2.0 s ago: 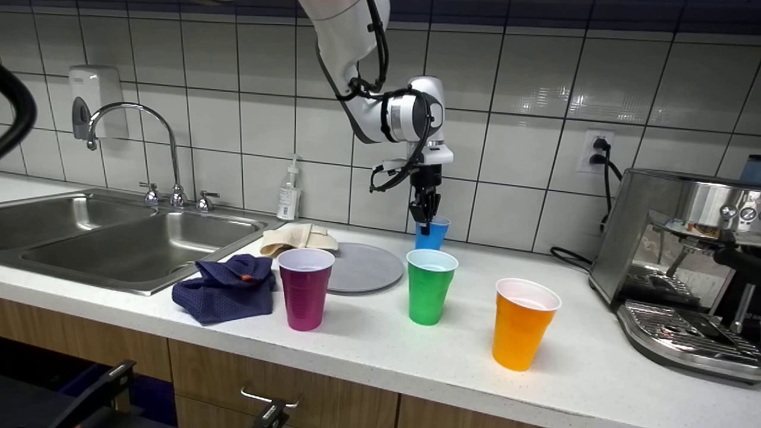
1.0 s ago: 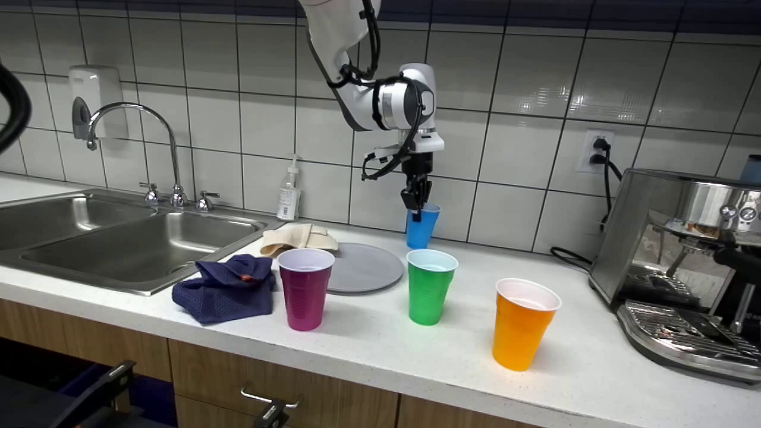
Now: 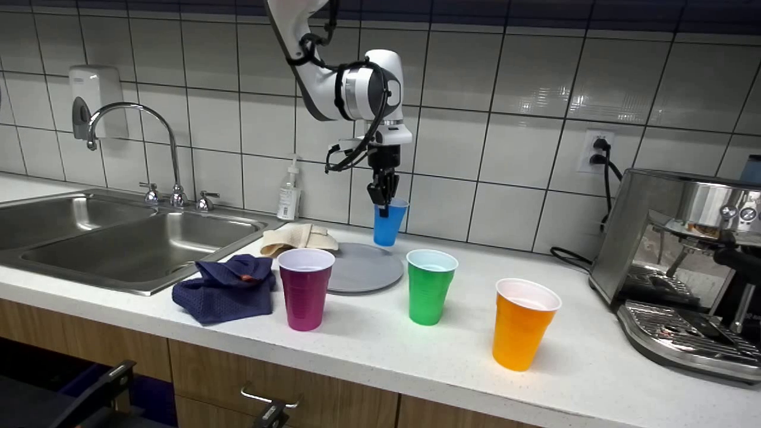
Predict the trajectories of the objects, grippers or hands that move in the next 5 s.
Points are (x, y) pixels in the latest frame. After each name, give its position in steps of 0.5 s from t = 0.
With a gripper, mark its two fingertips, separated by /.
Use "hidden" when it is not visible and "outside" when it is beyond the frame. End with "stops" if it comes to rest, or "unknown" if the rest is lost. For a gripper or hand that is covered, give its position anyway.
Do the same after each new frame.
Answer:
blue plastic cup: (388, 222) (375, 227) (364, 230) (360, 231) stops
gripper: (385, 218)/(386, 217) (372, 223)/(372, 222) (359, 226)/(359, 226) (356, 226)/(356, 226) (356, 229)/(357, 228) (354, 232)/(361, 222) (356, 223)/(366, 209) (357, 216)/(367, 202) (355, 214)/(361, 201) (347, 217)/(346, 205) (334, 219)/(321, 209)

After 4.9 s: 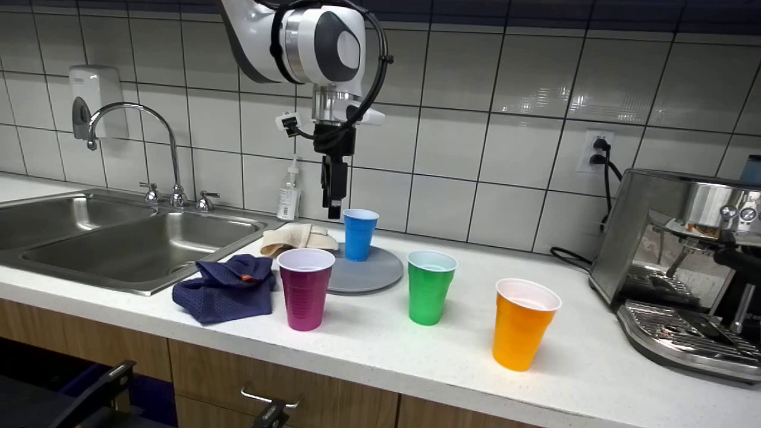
gripper: (336, 219)/(327, 208) (331, 222)/(314, 212) (331, 222)/(314, 212) (328, 226)/(306, 216) (321, 230)/(291, 219) (307, 241)/(273, 229) (302, 249)/(268, 237) (299, 255)/(264, 243) (300, 259)/(265, 246) (290, 263)/(274, 257) (285, 259)/(283, 258)

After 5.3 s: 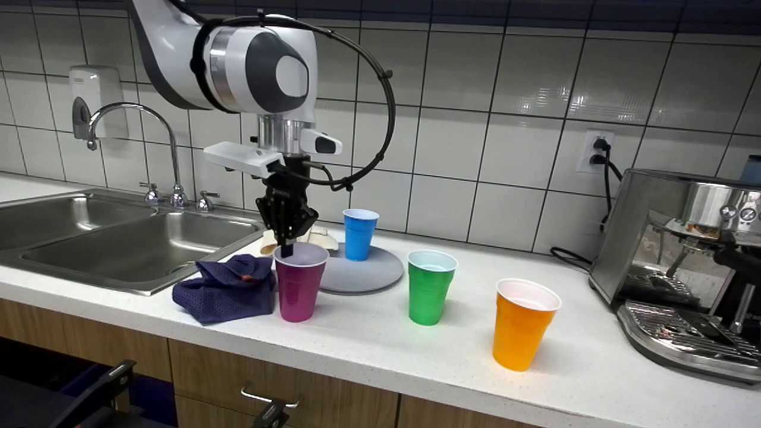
purple plastic cup: (300, 281) (302, 266) (308, 244) (311, 239) (314, 235) (315, 238) stops
gripper: (286, 256)/(284, 255) (291, 241)/(289, 240) (296, 222)/(295, 221) (298, 217)/(296, 216) (301, 217)/(299, 216) (303, 220)/(301, 219) (303, 224)/(302, 224) (312, 224)/(295, 221) (321, 214)/(292, 209) (331, 202)/(303, 196) (354, 201)/(327, 192)

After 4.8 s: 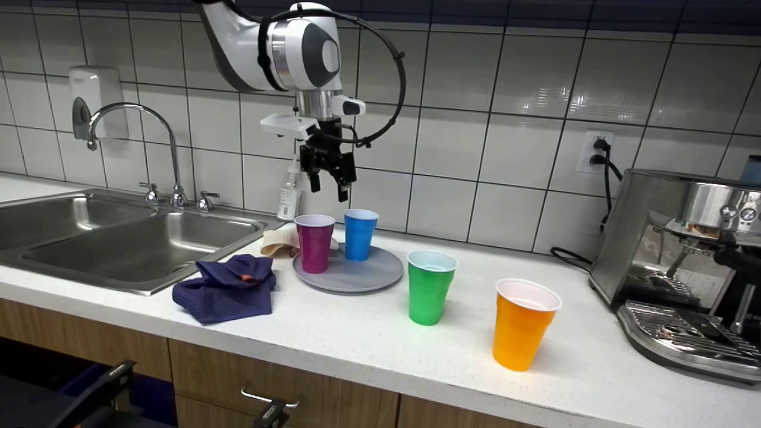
green plastic cup: (429, 287) (429, 287) (429, 287) (429, 287) (429, 287) (429, 287) (429, 287) (429, 287) (427, 284) (427, 283) (417, 271)
gripper: (343, 200)/(316, 192) (368, 201)/(343, 192) (392, 207)/(367, 196) (408, 216)/(385, 204) (415, 231)/(398, 217) (423, 243)/(410, 229) (429, 254)/(416, 240) (428, 262)/(418, 249) (425, 260)/(421, 256) stops

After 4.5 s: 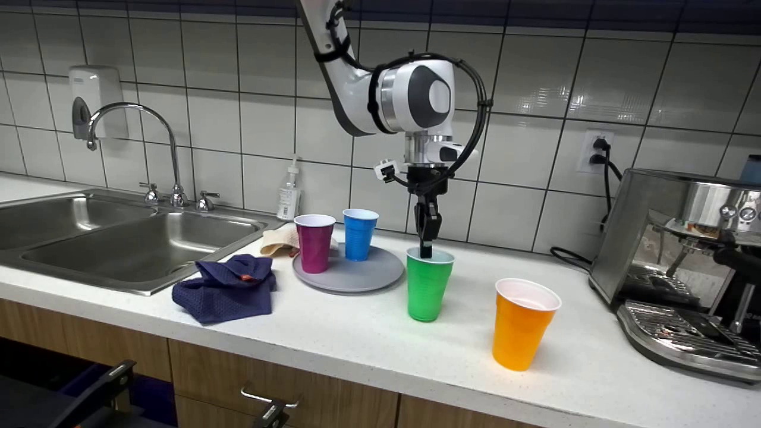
green plastic cup: (427, 283) (416, 271) (406, 258) (398, 249) (392, 242) (386, 236) (384, 239) (383, 245) stops
gripper: (426, 258)/(426, 258) (423, 257)/(423, 256) (411, 240)/(410, 240) (396, 221)/(396, 221) (391, 215)/(391, 215) (392, 212)/(392, 212) (391, 221)/(391, 220) (390, 228)/(391, 227) (390, 229)/(390, 228) (389, 232)/(391, 230) (389, 227)/(393, 222)

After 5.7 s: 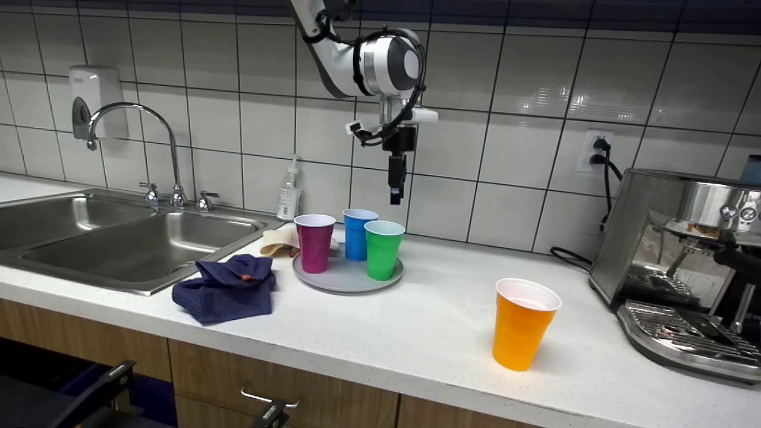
gripper: (397, 206)/(399, 199) (411, 207)/(401, 199) (427, 206)/(406, 198) (427, 207)/(405, 198) (427, 207)/(405, 198) (428, 209)/(406, 201) (442, 210)/(415, 203) (464, 215)/(431, 207) (486, 220)/(446, 212) (498, 223)/(453, 214) (508, 226)/(459, 217)

